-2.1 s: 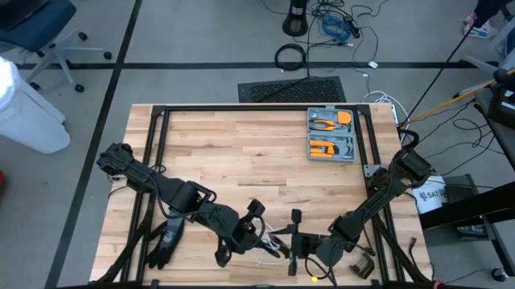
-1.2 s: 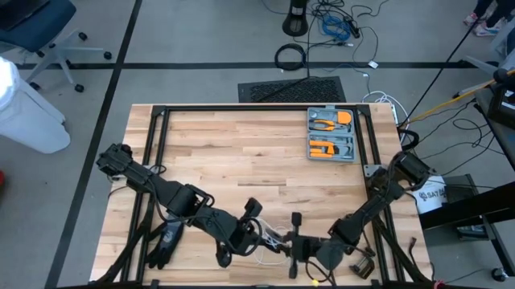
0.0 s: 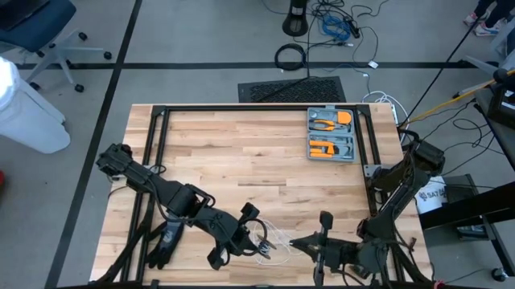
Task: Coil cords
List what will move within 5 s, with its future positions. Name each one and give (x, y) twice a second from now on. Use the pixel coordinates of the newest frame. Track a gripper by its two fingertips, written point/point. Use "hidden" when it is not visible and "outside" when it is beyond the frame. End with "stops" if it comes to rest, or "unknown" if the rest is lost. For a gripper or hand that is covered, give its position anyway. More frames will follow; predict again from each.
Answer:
black spool: (266, 249) (270, 250) (272, 255) (275, 257) (278, 238) (282, 214) (283, 210) (282, 210) (282, 214) (282, 217) (283, 219)
robot's left gripper: (255, 248)/(255, 248) (262, 249)/(262, 249) (263, 254)/(263, 254) (266, 256)/(266, 256) (269, 245)/(269, 245) (275, 219)/(275, 219) (276, 215)/(276, 215) (275, 216)/(275, 216) (276, 224)/(276, 224) stops
robot's right gripper: (289, 241)/(289, 241) (277, 241)/(277, 241) (267, 238)/(267, 238) (265, 243)/(264, 241) (280, 232)/(280, 226) (303, 231)/(303, 224) (294, 213)/(295, 206) (297, 213)/(298, 207) (296, 219)/(297, 212) (289, 213)/(289, 209) (290, 213)/(290, 213)

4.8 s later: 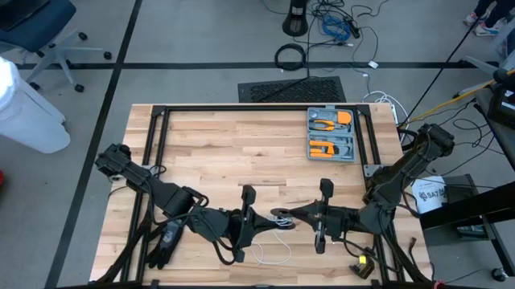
black spool: (282, 219) (285, 220) (295, 213) (304, 194) (308, 192) (313, 196) (314, 197) (314, 197) (314, 197) (314, 197) (305, 187)
white cord: (274, 239) (274, 239) (278, 234) (281, 226) (282, 225) (284, 225) (284, 226) (284, 226) (284, 226) (284, 226) (281, 222)
robot's left gripper: (277, 225)/(277, 225) (277, 223)/(275, 232) (274, 217)/(274, 226) (278, 200)/(281, 209) (292, 200)/(294, 208) (291, 202)/(293, 211) (288, 196)/(291, 205) (286, 190)/(289, 202) (288, 191)/(291, 200) (291, 196)/(291, 197) (297, 193)/(297, 193)
robot's right gripper: (288, 211)/(289, 210) (292, 213)/(292, 213) (303, 206)/(303, 206) (314, 190)/(314, 190) (318, 188)/(318, 188) (323, 191)/(323, 191) (323, 192)/(323, 192) (323, 192)/(323, 192) (323, 192)/(323, 192) (323, 192)/(323, 192) (319, 187)/(319, 187)

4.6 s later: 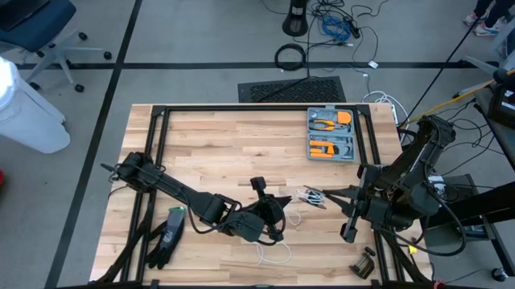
black spool: (314, 197) (303, 185) (293, 172) (291, 174) (292, 177) (290, 167) (289, 169) (288, 177) (291, 184) (293, 192) (295, 199)
white cord: (284, 226) (281, 221) (278, 216) (277, 216) (277, 215) (278, 215) (278, 216) (273, 219) (271, 220) stops
robot's left gripper: (291, 196)/(291, 197) (300, 195)/(300, 195) (304, 197)/(304, 197) (302, 197)/(302, 197) (300, 188)/(300, 188) (307, 198)/(307, 198) (298, 202)/(298, 202) (264, 188)/(264, 188) (249, 183)/(249, 183) (247, 189)/(247, 189) (257, 196)/(257, 196)
robot's right gripper: (323, 192)/(323, 192) (318, 184)/(318, 184) (302, 171)/(302, 171) (299, 172)/(299, 172) (301, 177)/(301, 177) (299, 164)/(299, 164) (298, 166)/(298, 166) (297, 174)/(297, 174) (296, 184)/(296, 184) (304, 193)/(304, 193) (306, 198)/(306, 198)

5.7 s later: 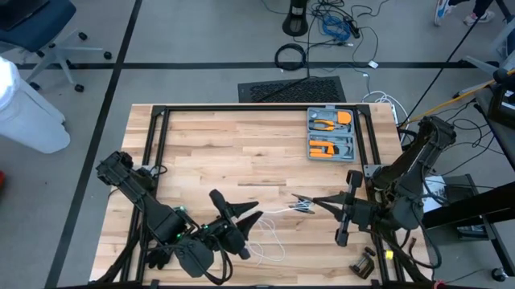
robot's left gripper: (259, 202)/(262, 211) (265, 206)/(270, 220) (285, 221)/(286, 238) (290, 210)/(294, 226) (291, 209)/(295, 225) (291, 213)/(294, 229) (291, 210)/(294, 226) (292, 209)/(295, 225) (295, 210)/(297, 224) (291, 212)/(294, 224) (290, 220)/(292, 233)

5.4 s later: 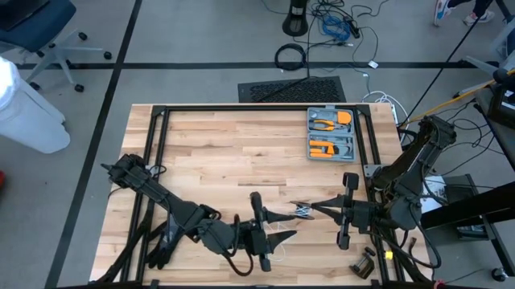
black spool: (302, 211) (302, 211) (302, 211) (302, 212) (302, 212) (302, 212) (303, 213) (302, 213) (300, 213) (300, 219) (299, 224)
robot's left gripper: (295, 218)/(297, 231) (293, 222)/(295, 235) (294, 217)/(296, 230) (294, 214)/(296, 227) (294, 213)/(296, 226) (295, 212)/(297, 225) (297, 220)/(297, 221) (296, 221)/(296, 221) (292, 223)/(292, 223) (293, 231)/(293, 231) (292, 232)/(292, 232)
robot's right gripper: (312, 205)/(312, 205) (312, 206)/(312, 206) (312, 206)/(312, 206) (311, 206)/(311, 206) (311, 206)/(311, 206) (311, 206)/(311, 206) (311, 206)/(311, 206) (312, 207)/(312, 205) (318, 218)/(319, 210) (310, 216)/(310, 207) (309, 217)/(309, 210)

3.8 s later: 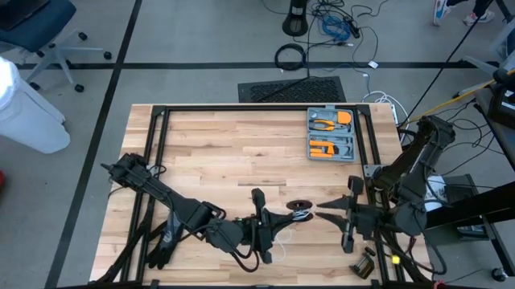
black spool: (300, 211) (300, 216) (299, 222) (299, 224) (300, 221) (302, 214) (305, 208) (310, 204) (315, 201) stops
robot's left gripper: (294, 219)/(294, 219) (292, 228)/(292, 228) (293, 231)/(293, 231) (293, 231)/(293, 232) (293, 234)/(293, 234) (293, 229)/(292, 236) (282, 221)/(285, 231) (284, 210)/(287, 220) (281, 206)/(286, 219) (281, 213)/(286, 226) (282, 208)/(288, 219)
robot's right gripper: (316, 212)/(317, 206) (314, 215)/(315, 206) (307, 216)/(308, 208) (308, 222)/(308, 214) (307, 218)/(307, 218) (308, 213)/(308, 213) (315, 199)/(315, 199) (323, 197)/(323, 197) (325, 194)/(325, 194) (326, 195)/(326, 195) (330, 196)/(330, 196)

